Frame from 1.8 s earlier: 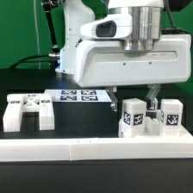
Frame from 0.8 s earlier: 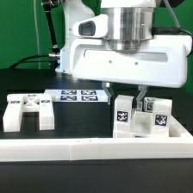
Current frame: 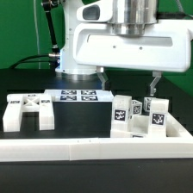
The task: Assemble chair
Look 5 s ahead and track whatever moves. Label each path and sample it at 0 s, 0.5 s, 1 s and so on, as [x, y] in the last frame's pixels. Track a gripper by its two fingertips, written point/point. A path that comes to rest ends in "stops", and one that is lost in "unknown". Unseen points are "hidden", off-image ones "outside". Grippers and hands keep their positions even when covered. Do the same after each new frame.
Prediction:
white chair seat with legs: [140, 121] [140, 121] [140, 121] [140, 121] [140, 121] [140, 121] [139, 121] [139, 121] [141, 120] [139, 116] [134, 109]
gripper: [111, 90]/[146, 93] [111, 90]/[146, 94] [110, 92]/[145, 95] [103, 97]/[137, 100] [104, 100]/[138, 102] [105, 112]/[138, 114] [103, 120]/[135, 123] [105, 123]/[130, 125] [114, 124]/[121, 124] [115, 123]/[117, 123] [110, 99]/[111, 99]

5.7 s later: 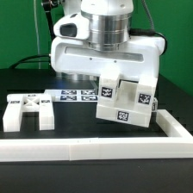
white chair seat with legs: [126, 99] [119, 100] [112, 104] [105, 104] [106, 106] [108, 109] [110, 111] stops
gripper: [104, 96]/[106, 96] [95, 92]/[96, 92] [89, 91]/[90, 91] [83, 96]/[85, 97] [77, 97]/[91, 99] [58, 87]/[89, 91] [54, 91]/[84, 94] [47, 90]/[78, 92] [37, 93]/[70, 92] [27, 96]/[62, 95] [27, 94]/[61, 95]

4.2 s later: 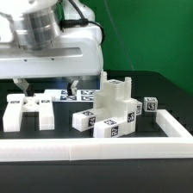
white chair backrest: [30, 110] [30, 110] [30, 110] [30, 110] [30, 110] [30, 110] [30, 110] [30, 110] [30, 110] [37, 90] [42, 77]
gripper: [33, 95]/[67, 94] [26, 95]/[60, 95] [24, 94]/[59, 93] [22, 95]/[56, 92] [27, 97]/[58, 94] [26, 108]/[56, 106] [32, 115]/[62, 113] [35, 117]/[57, 115] [39, 116]/[52, 116] [46, 99]/[59, 98] [52, 79]/[66, 78]

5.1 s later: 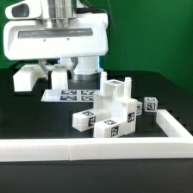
white chair backrest: [43, 75] [54, 70] [65, 65] [81, 60] [96, 57] [109, 59] [115, 63] [118, 64] [120, 65] [123, 67] [125, 67]
gripper: [52, 79]/[66, 79] [54, 75]/[67, 75] [58, 71]/[69, 72] [70, 63]/[80, 64] [81, 62]/[91, 63] [102, 64]/[113, 66] [104, 66]/[115, 68] [105, 68]/[116, 70] [110, 69]/[122, 71] [114, 71]/[125, 73] [114, 71]/[125, 73]

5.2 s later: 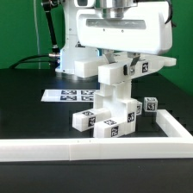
white chair seat with legs: [110, 111] [110, 111] [110, 111] [110, 111] [109, 111] [108, 111] [107, 111] [106, 110] [109, 107] stops
white chair backrest: [125, 68] [126, 68] [126, 68] [124, 69] [122, 70] [121, 71] [119, 77] [119, 80] [125, 85] [127, 87] [126, 87]
gripper: [115, 71]/[127, 73] [116, 71]/[128, 73] [116, 72]/[128, 74] [112, 73]/[124, 75] [112, 73]/[124, 75] [110, 75]/[122, 78] [109, 80]/[120, 82] [108, 82]/[120, 85] [101, 81]/[127, 86] [104, 62]/[130, 65] [101, 66]/[126, 69]

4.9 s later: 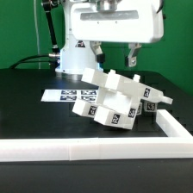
white chair seat with legs: [110, 106] [109, 109] [108, 110] [109, 109] [110, 107] [110, 106] [110, 106] [110, 106] [110, 107] [110, 108] [112, 110]
white chair backrest: [127, 87] [123, 87] [120, 87] [124, 87] [127, 87] [129, 87] [129, 87] [129, 87] [128, 87] [126, 87] [123, 86]
gripper: [102, 63]/[127, 66] [96, 76]/[121, 81] [93, 80]/[118, 85] [92, 83]/[119, 87] [92, 85]/[120, 89] [93, 82]/[122, 85] [94, 62]/[123, 62] [96, 63]/[123, 64] [104, 68]/[129, 71] [102, 76]/[127, 79] [96, 80]/[122, 83]

